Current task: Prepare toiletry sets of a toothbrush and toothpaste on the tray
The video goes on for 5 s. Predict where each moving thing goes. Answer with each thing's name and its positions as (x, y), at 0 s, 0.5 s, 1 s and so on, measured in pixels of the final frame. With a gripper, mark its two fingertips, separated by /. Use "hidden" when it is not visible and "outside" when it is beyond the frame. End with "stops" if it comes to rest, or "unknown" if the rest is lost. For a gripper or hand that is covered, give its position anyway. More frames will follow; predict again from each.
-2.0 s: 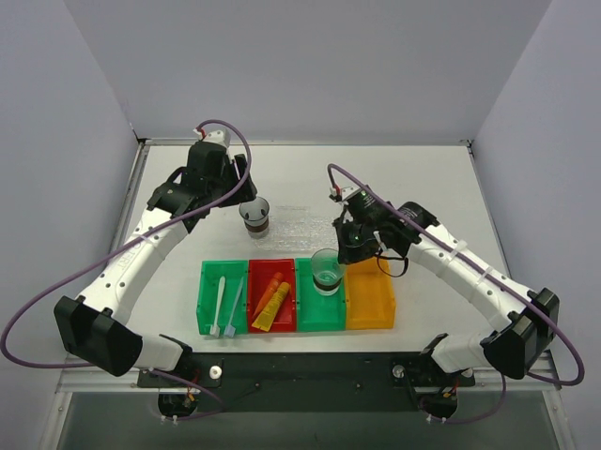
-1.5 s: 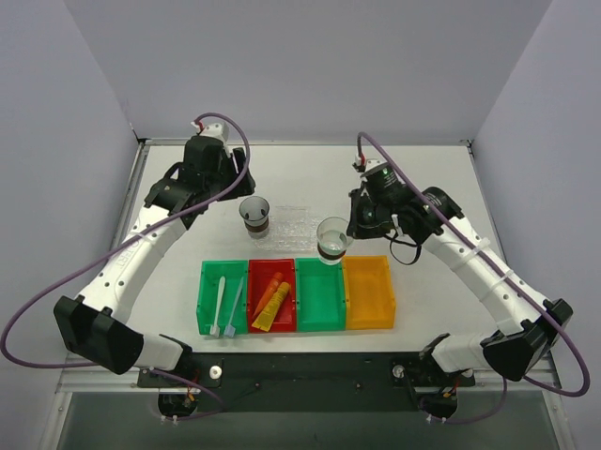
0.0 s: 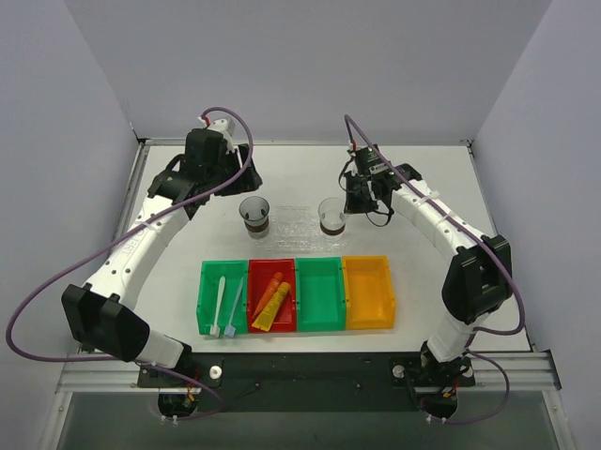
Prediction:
robot's left gripper: (239, 184)/(260, 181) (238, 183)/(259, 181) (237, 184)/(258, 181) (235, 184)/(256, 181) (233, 182)/(254, 179) (232, 182)/(253, 179) (232, 183)/(253, 180) (228, 193)/(250, 191) (246, 214)/(267, 220) (260, 252)/(278, 259) (267, 287)/(284, 293)
robot's right gripper: (345, 212)/(349, 211) (341, 215)/(344, 215) (341, 215)/(344, 215) (341, 218)/(344, 217) (341, 218)/(344, 217) (340, 217)/(345, 217) (336, 217)/(348, 216) (335, 210)/(348, 209) (336, 197)/(350, 197) (346, 195)/(360, 195) (356, 201)/(370, 202)

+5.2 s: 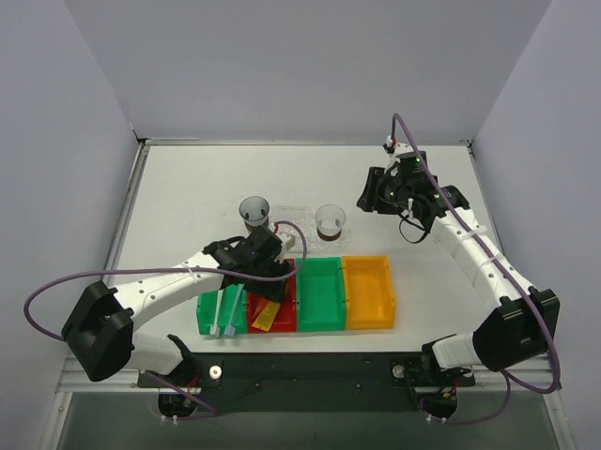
yellow toothpaste tube: (271, 307) (272, 307) (272, 307) (280, 285) (293, 247) (307, 212) (315, 203) (318, 205) (330, 216) (345, 249) (341, 285)
robot's left gripper: (267, 293)/(283, 300) (266, 299)/(281, 306) (270, 303)/(283, 309) (270, 300)/(279, 304) (272, 279)/(281, 282) (304, 207)/(313, 205) (312, 202)/(320, 199) (315, 203)/(324, 198) (294, 208)/(316, 200) (299, 214)/(314, 234) (334, 259)/(333, 290)
robot's right gripper: (359, 204)/(373, 204) (359, 202)/(373, 203) (360, 207)/(373, 209) (360, 208)/(374, 210) (365, 204)/(378, 206) (337, 209)/(350, 208) (323, 223)/(335, 220) (322, 224)/(325, 224) (337, 236)/(340, 235) (357, 265)/(360, 265) (355, 298)/(357, 299)

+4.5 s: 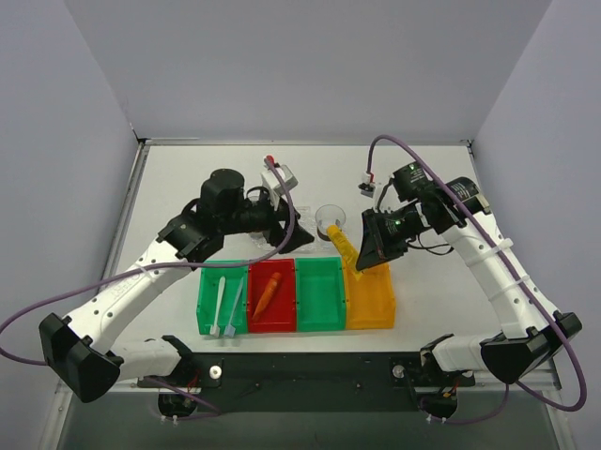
yellow toothpaste tube: (346, 251) (341, 288) (340, 292) (337, 287) (333, 276) (328, 260) (325, 248) (335, 237) (325, 204) (305, 192) (295, 192)
robot's left gripper: (301, 216)/(314, 237) (335, 260)/(334, 292) (339, 278)/(335, 309) (336, 286)/(335, 300) (328, 267)/(333, 275) (326, 254)/(333, 260) (325, 252)/(333, 258) (316, 236)/(337, 251) (245, 200)/(271, 200) (222, 196)/(247, 193) (223, 186)/(248, 185)
robot's right gripper: (357, 267)/(360, 266) (354, 299)/(357, 299) (352, 302)/(354, 302) (349, 295)/(353, 296) (355, 246)/(365, 249) (349, 227)/(358, 228) (337, 232)/(341, 232) (343, 224)/(346, 224) (335, 194)/(338, 193) (308, 186)/(311, 185) (295, 184)/(298, 183)

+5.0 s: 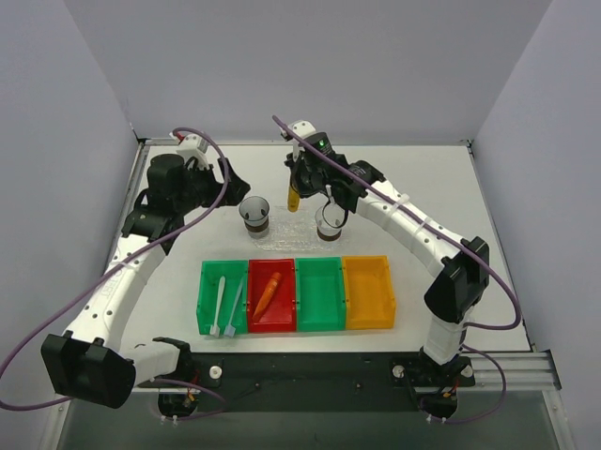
yellow toothpaste tube: (294, 192) (295, 196) (298, 200) (298, 204) (299, 208) (300, 214) stops
robot's left gripper: (223, 186)/(248, 186) (231, 191)/(256, 194) (230, 193)/(256, 196) (230, 193)/(256, 196) (230, 190)/(256, 194) (231, 190)/(256, 193) (231, 190)/(256, 193) (230, 190)/(256, 193) (238, 219)/(262, 224) (264, 281)/(283, 288) (265, 284)/(280, 291)
robot's right gripper: (294, 185)/(297, 183) (295, 188)/(298, 186) (296, 191)/(299, 190) (298, 195)/(300, 194) (296, 199)/(299, 198) (298, 206)/(300, 205) (296, 206)/(302, 203) (293, 205)/(303, 200) (313, 181)/(324, 179) (352, 180)/(365, 180) (361, 192)/(374, 192)

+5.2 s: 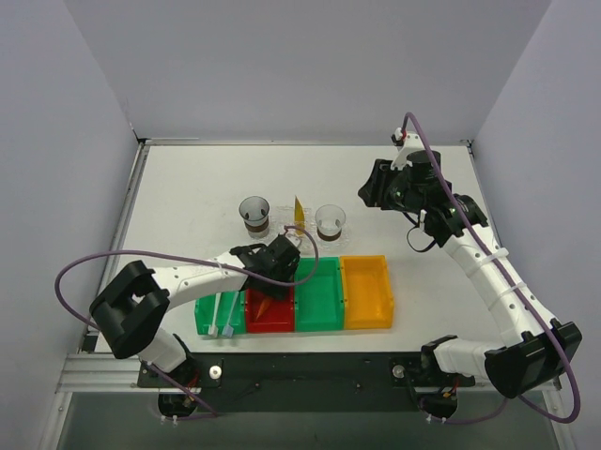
orange toothpaste tube: (269, 296) (269, 296) (273, 261) (277, 226) (281, 193) (286, 184) (287, 177) (295, 188) (318, 247) (319, 275) (319, 297)
robot's left gripper: (266, 287)/(280, 293) (270, 288)/(277, 291) (276, 271)/(282, 274) (271, 225)/(277, 225) (277, 185)/(281, 182) (284, 178)/(286, 175) (286, 175)/(289, 170) (287, 187)/(295, 181) (289, 197)/(298, 193) (299, 216)/(309, 222) (301, 264)/(313, 277)
robot's right gripper: (361, 192)/(374, 192) (362, 191)/(375, 191) (363, 187)/(375, 187) (341, 190)/(352, 190) (298, 218)/(312, 216) (291, 213)/(300, 213) (294, 205)/(300, 207) (302, 204)/(308, 206) (317, 224)/(319, 224) (321, 227)/(323, 228) (332, 245)/(342, 241)

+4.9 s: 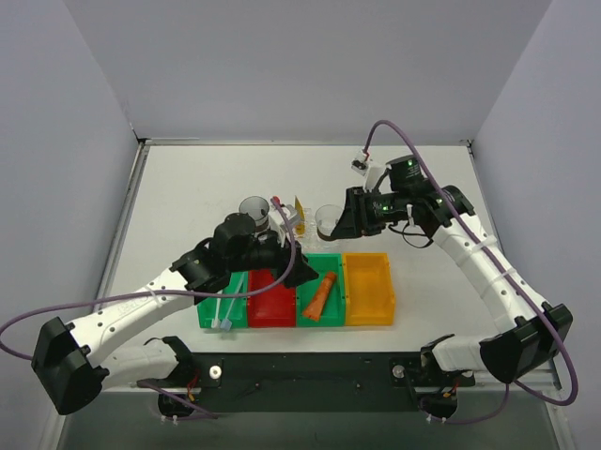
orange toothpaste tube: (319, 297) (319, 297) (319, 297) (319, 297) (320, 297) (323, 294) (327, 286) (322, 279) (312, 276) (306, 271) (304, 272)
robot's left gripper: (306, 258)/(317, 272) (264, 248)/(281, 252) (236, 224)/(255, 224) (243, 235)/(263, 242) (239, 241)/(261, 248) (237, 243)/(259, 250) (236, 243)/(257, 252) (247, 245)/(264, 260) (269, 246)/(283, 269) (282, 249)/(292, 276) (296, 260)/(303, 290)
robot's right gripper: (331, 236)/(340, 234) (325, 269)/(337, 264) (305, 276)/(319, 274) (308, 285)/(324, 287) (315, 294)/(331, 297) (319, 300)/(326, 301) (320, 290)/(326, 292) (315, 289)/(321, 291) (306, 282)/(311, 287) (298, 275)/(303, 281) (297, 279)/(302, 285)

